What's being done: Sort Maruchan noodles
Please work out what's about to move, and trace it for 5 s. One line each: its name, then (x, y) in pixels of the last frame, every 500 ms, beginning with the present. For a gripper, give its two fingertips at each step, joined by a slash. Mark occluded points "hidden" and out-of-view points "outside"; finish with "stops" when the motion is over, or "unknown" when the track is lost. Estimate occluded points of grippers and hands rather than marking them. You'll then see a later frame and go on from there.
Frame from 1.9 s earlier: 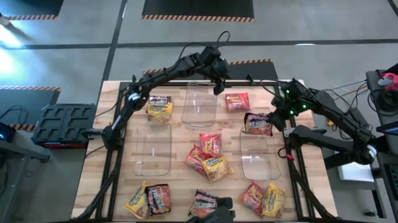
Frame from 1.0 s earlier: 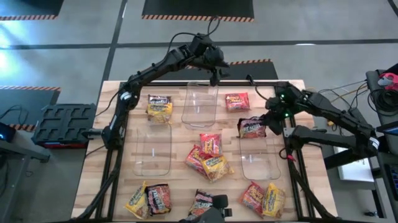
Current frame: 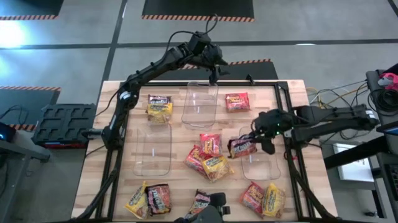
black noodle packet: (242, 147) (247, 144) (252, 142) (254, 140) (253, 138) (251, 135) stops
robot's left gripper: (227, 65)/(229, 72) (227, 65)/(229, 72) (227, 65)/(229, 72) (227, 65)/(229, 72) (227, 65)/(229, 72) (227, 65)/(229, 72) (227, 66)/(228, 73) (227, 66)/(228, 73) (227, 66)/(228, 73) (223, 71)/(224, 78) (220, 70)/(221, 78)
robot's right gripper: (250, 142)/(250, 138) (254, 145)/(254, 141) (259, 144)/(260, 139) (266, 134)/(268, 130) (265, 134)/(267, 130) (259, 135)/(261, 131) (257, 137)/(259, 133) (256, 137)/(259, 131) (255, 133)/(258, 127) (252, 125)/(256, 119) (255, 105)/(261, 101)

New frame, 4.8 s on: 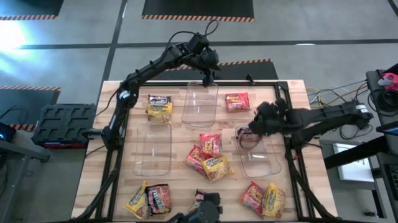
robot's left gripper: (220, 70)/(221, 78) (221, 74)/(222, 81) (227, 87)/(227, 94) (229, 93)/(228, 100) (228, 96)/(227, 103) (228, 97)/(228, 104) (229, 99)/(229, 106) (229, 101)/(230, 108) (227, 106)/(227, 113) stops
robot's right gripper: (255, 111)/(261, 107) (253, 98)/(258, 96) (253, 96)/(259, 95) (246, 100)/(251, 99) (245, 101)/(250, 101) (244, 100)/(249, 100) (243, 98)/(248, 98) (242, 98)/(247, 97) (242, 97)/(247, 96) (246, 100)/(251, 99) (242, 104)/(247, 103)

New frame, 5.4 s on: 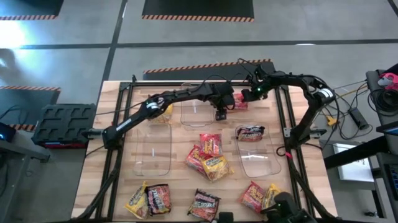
red noodle packet: (236, 102) (237, 100) (237, 99) (237, 97) (238, 91) (235, 82) (232, 80) (230, 81) (227, 82) (223, 85) (221, 86)
robot's left gripper: (226, 106)/(226, 113) (226, 106)/(226, 113) (227, 106)/(227, 113) (228, 102)/(229, 109) (228, 90)/(229, 98) (214, 77)/(215, 83) (204, 67)/(206, 72) (203, 72)/(205, 76) (190, 75)/(193, 80) (192, 82)/(194, 86) (196, 89)/(198, 95)
robot's right gripper: (240, 102)/(244, 102) (238, 100)/(241, 100) (237, 99)/(239, 99) (237, 99)/(239, 98) (241, 91)/(243, 90) (240, 78)/(242, 76) (233, 84)/(234, 81) (233, 84)/(234, 81) (230, 83)/(231, 80) (224, 89)/(224, 86) (223, 91)/(223, 88)

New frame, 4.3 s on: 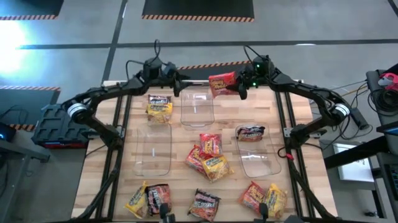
red noodle packet: (223, 84) (222, 86) (221, 87) (220, 89) (220, 90) (220, 92) (218, 92) (218, 94) (217, 94) (216, 95) (215, 97)
robot's left gripper: (191, 78)/(193, 83) (195, 86)/(197, 91) (197, 92)/(199, 97) (205, 93)/(205, 100) (202, 92)/(203, 98) (204, 88)/(204, 95) (207, 89)/(207, 96) (208, 88)/(209, 96) (211, 91)/(211, 98) (213, 94)/(213, 97) (213, 94)/(213, 97)
robot's right gripper: (226, 87)/(226, 84) (223, 91)/(223, 88) (223, 91)/(223, 88) (223, 91)/(223, 88) (223, 92)/(223, 89) (223, 94)/(223, 91) (223, 94)/(222, 90) (222, 96)/(220, 92) stops

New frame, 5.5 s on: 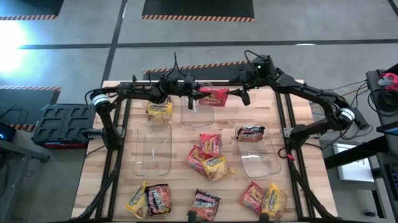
red noodle packet: (213, 97) (205, 87) (200, 86) (199, 88) (198, 89) (197, 91) (195, 90) stops
robot's left gripper: (210, 90)/(210, 92) (202, 82)/(202, 84) (198, 81)/(198, 83) (197, 83)/(198, 84) (196, 85)/(197, 87) (194, 88)/(195, 90) (191, 84)/(194, 88) (195, 81)/(197, 86) (198, 81)/(200, 87) (196, 97)/(197, 102) (200, 115)/(200, 120)
robot's right gripper: (226, 92)/(225, 84) (230, 90)/(230, 83) (229, 91)/(228, 84) (228, 92)/(228, 84) (228, 92)/(228, 84) (228, 92)/(228, 85) (228, 92)/(228, 85) (228, 92)/(228, 85) (228, 97)/(227, 90) (226, 108)/(225, 101) (225, 124)/(222, 117)

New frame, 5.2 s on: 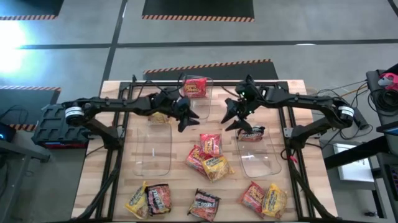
robot's left gripper: (199, 119)/(200, 123) (198, 135)/(200, 137) (200, 142)/(203, 144) (200, 141)/(204, 144) (200, 142)/(204, 144) (200, 143)/(204, 145) (200, 143)/(204, 144) (202, 144)/(206, 145) (202, 145)/(206, 145) (197, 144)/(202, 145) (198, 143)/(202, 144)
robot's right gripper: (225, 130)/(221, 124) (225, 142)/(224, 136) (224, 144)/(225, 137) (224, 146)/(227, 139) (223, 147)/(226, 140) (221, 147)/(224, 140) stops

